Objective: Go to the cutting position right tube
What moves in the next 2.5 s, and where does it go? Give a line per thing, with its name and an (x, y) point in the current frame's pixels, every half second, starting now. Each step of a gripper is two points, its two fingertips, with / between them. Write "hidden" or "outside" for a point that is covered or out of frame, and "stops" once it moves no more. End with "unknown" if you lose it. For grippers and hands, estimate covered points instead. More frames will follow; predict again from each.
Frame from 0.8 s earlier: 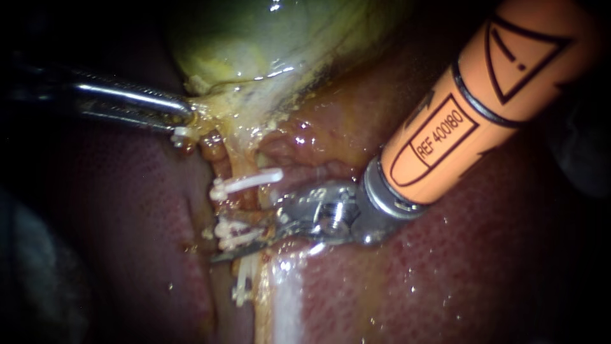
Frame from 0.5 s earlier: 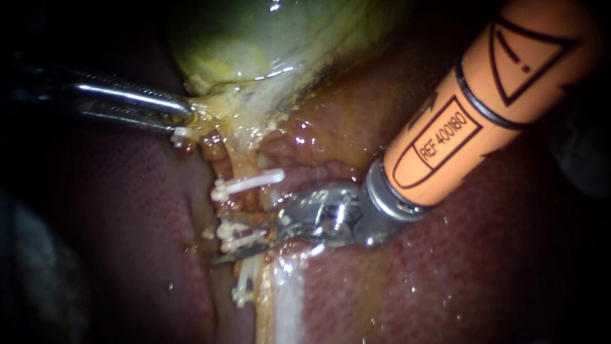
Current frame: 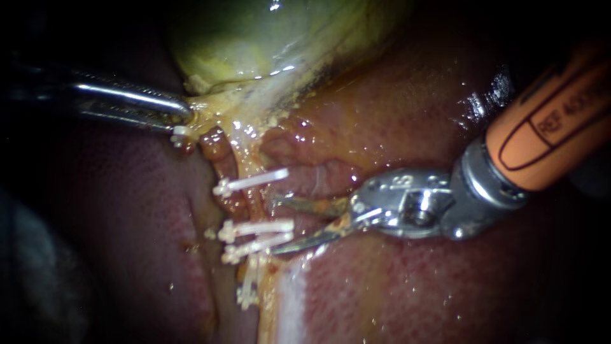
tissue tube with three white clips: (259, 219) (259, 219) (259, 219) (256, 220) (250, 221) (246, 223)
right gripper: (273, 199)/(269, 251) (284, 183)/(278, 237) (260, 188)/(255, 231) (233, 191)/(229, 231) (205, 193)/(203, 235) (182, 195)/(181, 238)

